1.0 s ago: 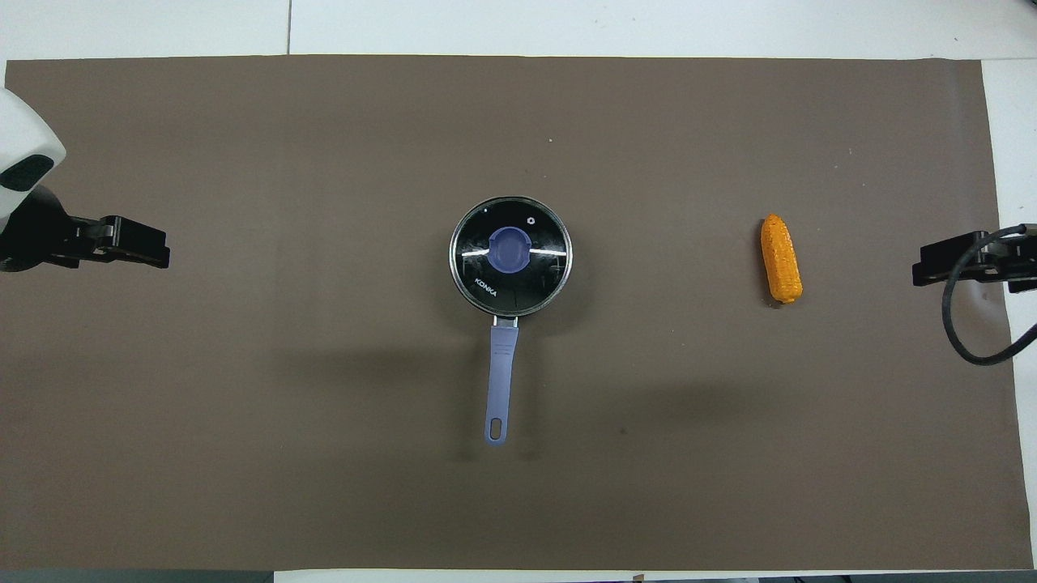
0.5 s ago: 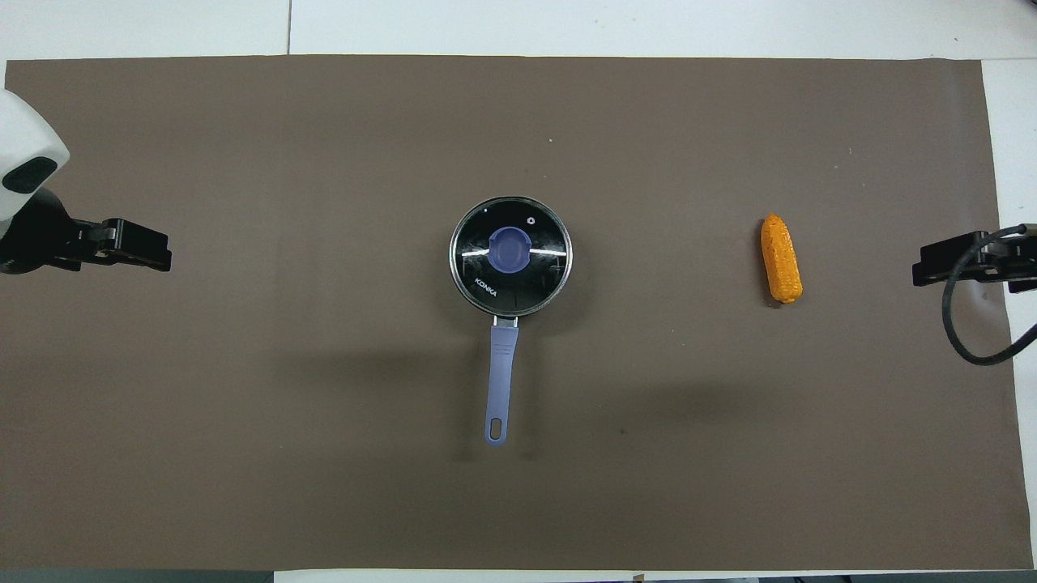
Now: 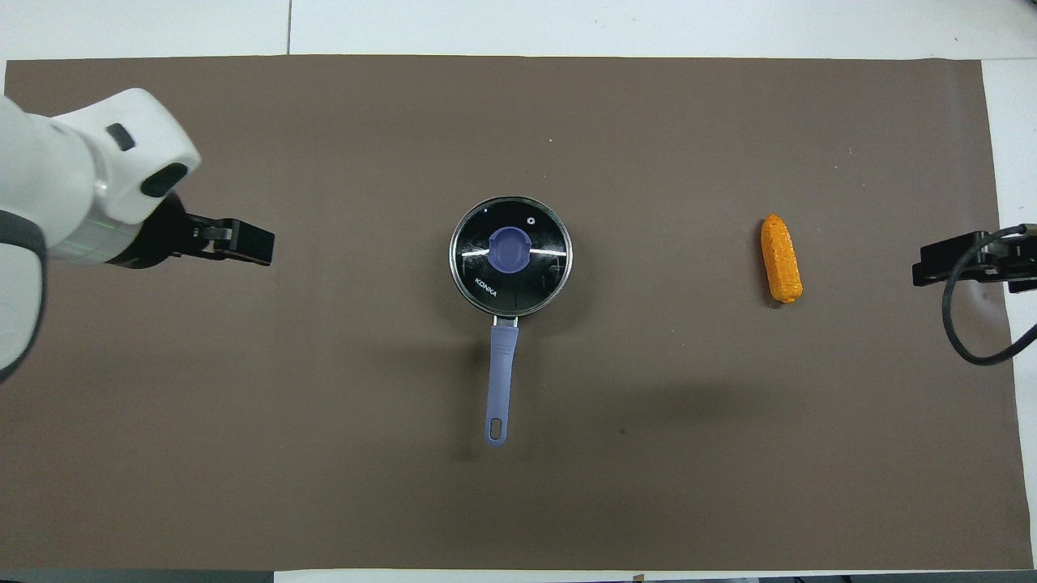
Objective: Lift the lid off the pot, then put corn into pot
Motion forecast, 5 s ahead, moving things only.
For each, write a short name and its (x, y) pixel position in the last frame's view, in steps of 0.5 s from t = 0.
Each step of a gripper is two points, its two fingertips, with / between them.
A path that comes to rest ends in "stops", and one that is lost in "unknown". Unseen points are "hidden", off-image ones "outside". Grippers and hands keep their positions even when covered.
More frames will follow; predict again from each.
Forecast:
glass lid with blue knob: (510, 256) (510, 256) (510, 256) (510, 256) (510, 256) (510, 256) (510, 256) (510, 256) (509, 255) (493, 244) (350, 205)
orange corn cob: (781, 259) (781, 259) (781, 259) (781, 259) (781, 259) (781, 259) (781, 259) (781, 259) (781, 258) (786, 252) (768, 232)
robot's left gripper: (259, 251)/(176, 245) (458, 251)/(386, 242) (519, 250)/(452, 246) (539, 246)/(474, 243) (545, 243)/(480, 242) (545, 247)/(481, 246) (542, 248)/(482, 249) (529, 250)/(488, 251) (527, 249)/(487, 249) (506, 233)/(463, 235) (366, 196)/(320, 198)
robot's right gripper: (1011, 281)/(920, 275) (1011, 281)/(920, 275) (1002, 267)/(913, 267) (993, 262)/(906, 263) (910, 230)/(838, 231) (841, 231)/(780, 237) (819, 254)/(763, 261) (807, 257)/(759, 262) (799, 260)/(760, 264) (794, 256)/(770, 260) (781, 236)/(752, 240)

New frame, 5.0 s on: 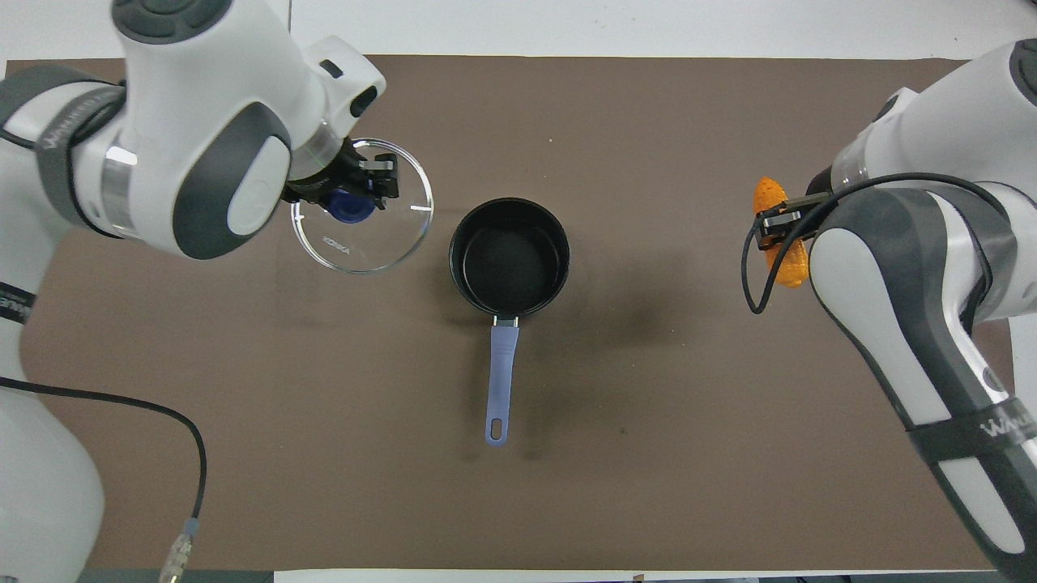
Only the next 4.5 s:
glass lid with blue knob: (361, 206) (201, 199) (176, 238) (194, 258) (200, 266) stops
orange corn cob: (781, 232) (591, 233) (514, 253) (512, 262) stops
robot's left gripper: (379, 198)/(333, 201) (205, 193)/(163, 194) (178, 235)/(140, 234) (198, 254)/(162, 253) (204, 263)/(168, 262) (209, 260)/(153, 258) (148, 219)/(80, 218) (116, 238)/(35, 239) (149, 273)/(64, 276) (143, 267)/(55, 271)
robot's right gripper: (790, 237)/(762, 242) (605, 245)/(573, 247) (519, 261)/(493, 263) (521, 264)/(497, 265) (532, 268)/(492, 270) (567, 232)/(498, 231) (725, 206)/(643, 207) (909, 200)/(819, 204) (970, 236)/(882, 234) (1020, 245)/(930, 244)

